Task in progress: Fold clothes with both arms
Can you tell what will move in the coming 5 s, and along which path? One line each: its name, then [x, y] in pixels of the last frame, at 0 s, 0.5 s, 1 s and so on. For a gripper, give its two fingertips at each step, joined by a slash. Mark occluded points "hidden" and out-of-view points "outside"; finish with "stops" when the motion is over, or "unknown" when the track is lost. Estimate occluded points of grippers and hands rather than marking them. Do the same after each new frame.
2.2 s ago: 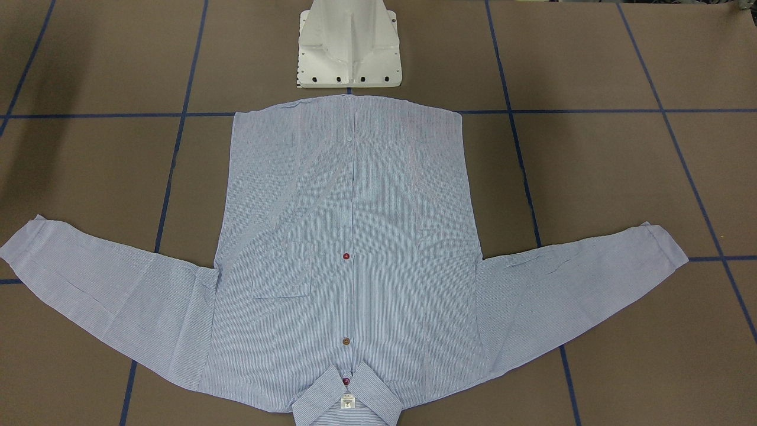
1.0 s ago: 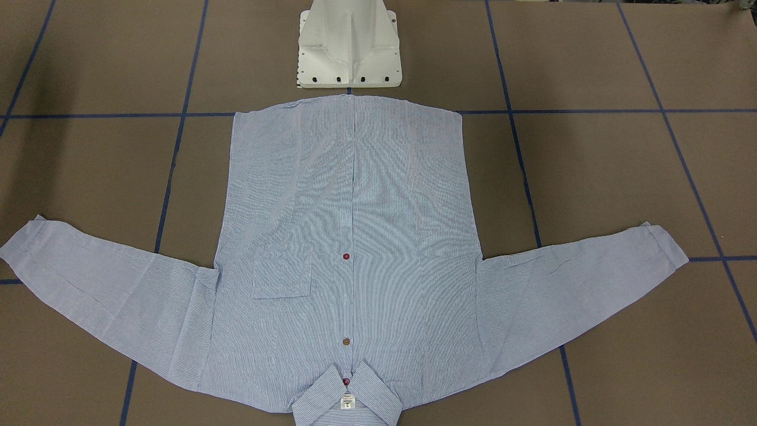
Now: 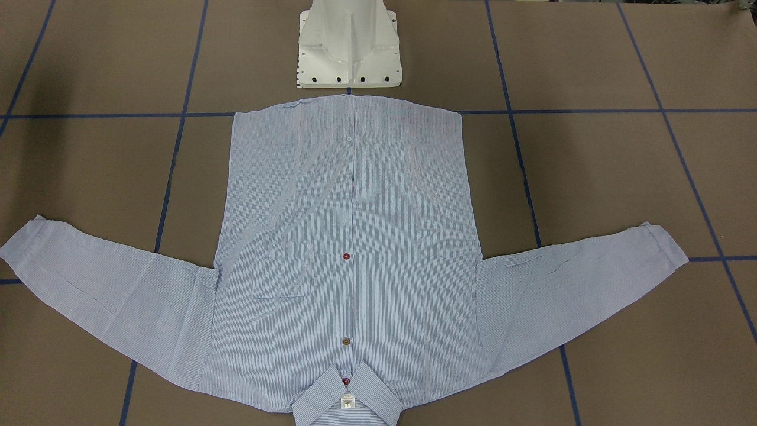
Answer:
light blue striped shirt: [345, 269] [345, 269] [345, 269] [345, 269] [345, 269] [345, 269] [345, 269] [347, 269] [353, 268] [369, 267] [385, 266]
robot's right gripper: outside [4, 217]/outside [34, 228]/[5, 228] [37, 229]/[15, 229] [37, 227]/[16, 226] [42, 227]/[22, 226] [38, 227]/[32, 226] [45, 226]/[45, 226] [94, 250]/[93, 250] [234, 284]/[234, 284] [365, 270]/[364, 270]

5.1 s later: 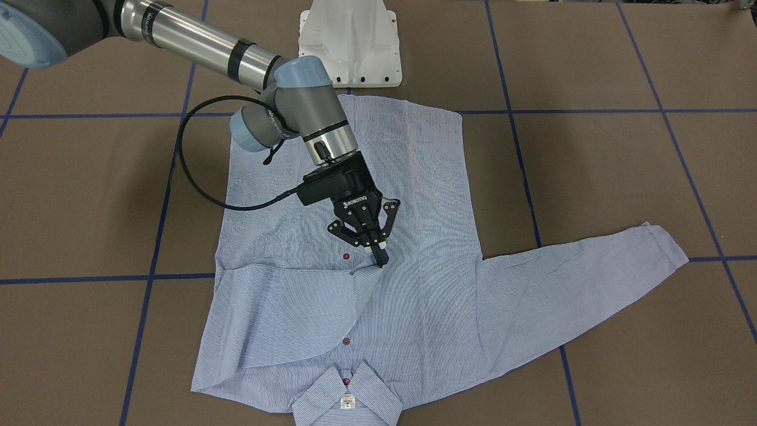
robot's left gripper: outside outside outside outside outside/[744, 200] [726, 237]/[681, 221] [690, 229]/[654, 219] [675, 231]/[645, 225] [667, 234]/[648, 231] [664, 235]/[651, 233] [655, 233]/[655, 233]
robot's right gripper: [382, 265]/[381, 265] [406, 253]/[405, 254] [430, 245]/[408, 246] [432, 251]/[382, 248] [320, 274]/[265, 275] [132, 253]/[70, 265] outside outside outside stops

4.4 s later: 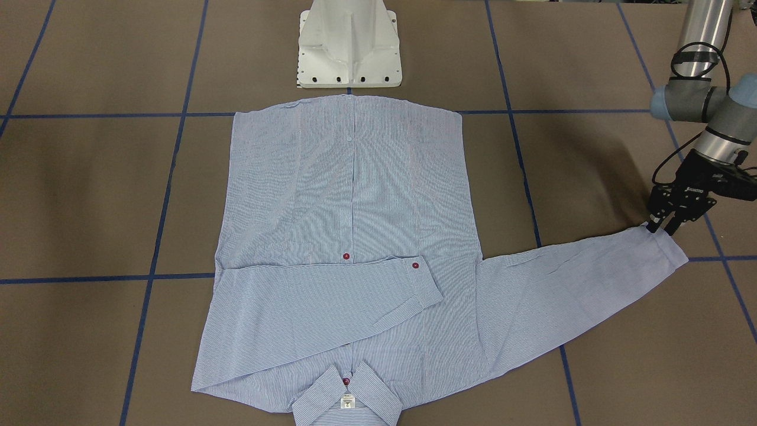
light blue striped shirt: [388, 266] [384, 266] [379, 265] [375, 265] [354, 262] [350, 261] stops
robot's left gripper: [665, 235]/[650, 233] [656, 233]/[656, 233] [632, 225]/[632, 225] [576, 222]/[576, 222] [428, 214]/[428, 214] [343, 221]/[343, 221] [312, 232]/[312, 231] [296, 222]/[277, 213] [331, 207]/[291, 188] [398, 167]/[359, 147] [471, 146]/[433, 132]
robot's right gripper: outside outside outside outside outside outside outside outside [28, 185]/outside [146, 142]/[98, 148] [208, 111]/[166, 113]

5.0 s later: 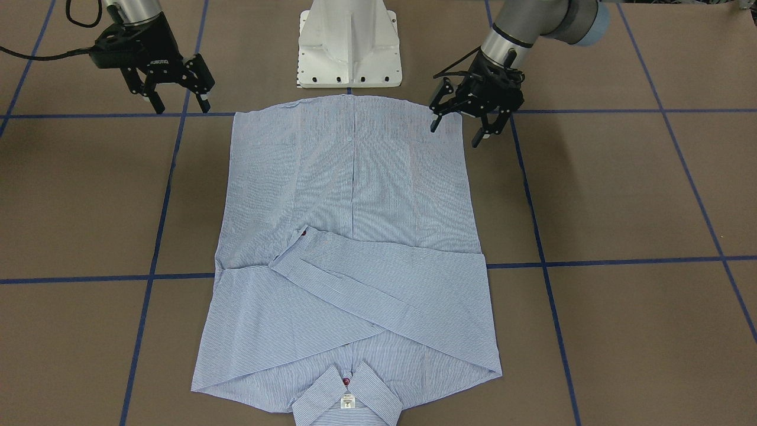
robot's left gripper: [469, 147]/[431, 132] [475, 132]/[440, 124] [474, 126]/[445, 120] [463, 125]/[452, 123] [464, 125]/[453, 123] [462, 123]/[452, 121] [459, 120]/[450, 118] [453, 118]/[452, 118] [446, 117]/[445, 117] [439, 115]/[439, 114] [437, 114]/[437, 114]
robot's right gripper: [205, 112]/[163, 114] [225, 103]/[185, 104] [228, 101]/[188, 102] [229, 100]/[189, 102] [229, 100]/[189, 102] [229, 100]/[190, 102] [230, 100]/[190, 102] [233, 98]/[193, 100] [237, 97]/[200, 99] [234, 107]/[209, 107] [231, 116]/[214, 115]

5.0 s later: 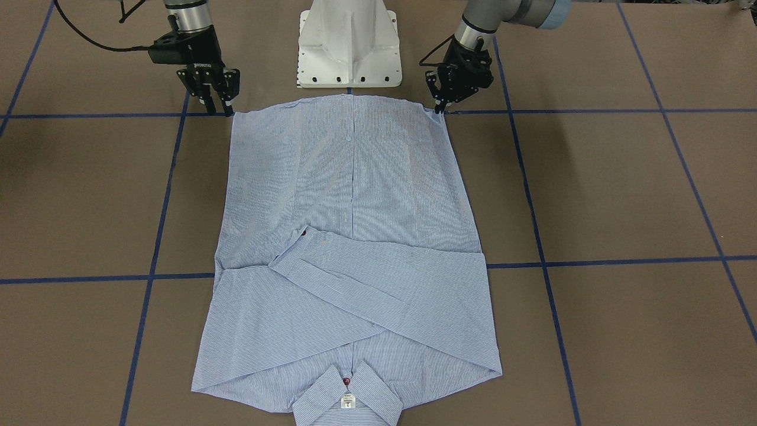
light blue striped shirt: [347, 260] [347, 260] [347, 260] [347, 260] [347, 260] [347, 260] [347, 260] [347, 260] [343, 233] [338, 200] [336, 176]
robot's left gripper: [437, 114]/[437, 114] [436, 113]/[436, 113] [436, 113]/[436, 113] [436, 113]/[436, 113] [436, 113]/[436, 113] [436, 113]/[436, 113] [436, 113]/[436, 113] [436, 113]/[435, 113] [434, 111]/[434, 111] [423, 71]/[422, 70] outside
robot's right gripper: [230, 116]/[214, 115] [234, 113]/[220, 112] [234, 114]/[221, 113] [239, 113]/[230, 112] [239, 114]/[230, 113] [239, 117]/[229, 117] [245, 120]/[236, 119] [243, 122]/[235, 122] [238, 120]/[238, 120] [223, 71]/[222, 71] [202, 26]/[202, 26]

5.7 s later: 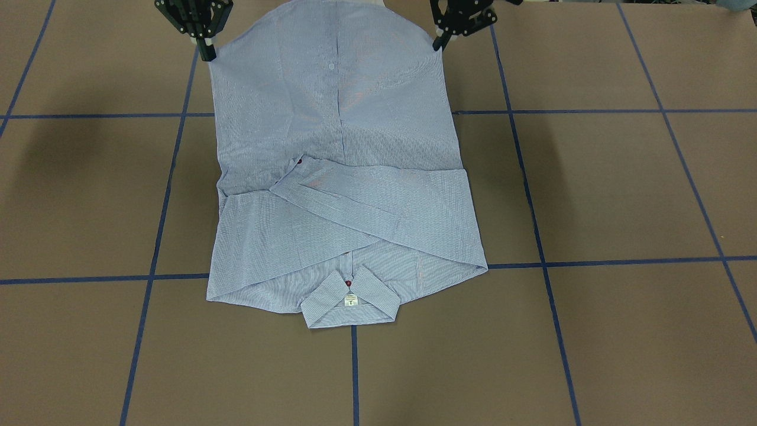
light blue striped shirt: [341, 168] [344, 195] [346, 222] [347, 236] [346, 239] [346, 244] stops
robot's left gripper: [442, 82]/[441, 82] [459, 140]/[458, 140] [461, 205]/[460, 205] [464, 259]/[464, 259] [478, 276]/[478, 276] [487, 279]/[486, 279] [497, 267]/[470, 259] [507, 212]/[467, 197] [483, 175]/[448, 164] [471, 173]/[444, 165] [461, 170]/[440, 164]
robot's right gripper: [204, 83]/[204, 83] [180, 155]/[179, 155] [203, 248]/[202, 248] [206, 290]/[206, 289] [196, 300]/[195, 300] [201, 303]/[200, 302] [220, 295]/[192, 288] [211, 272]/[167, 263] stops

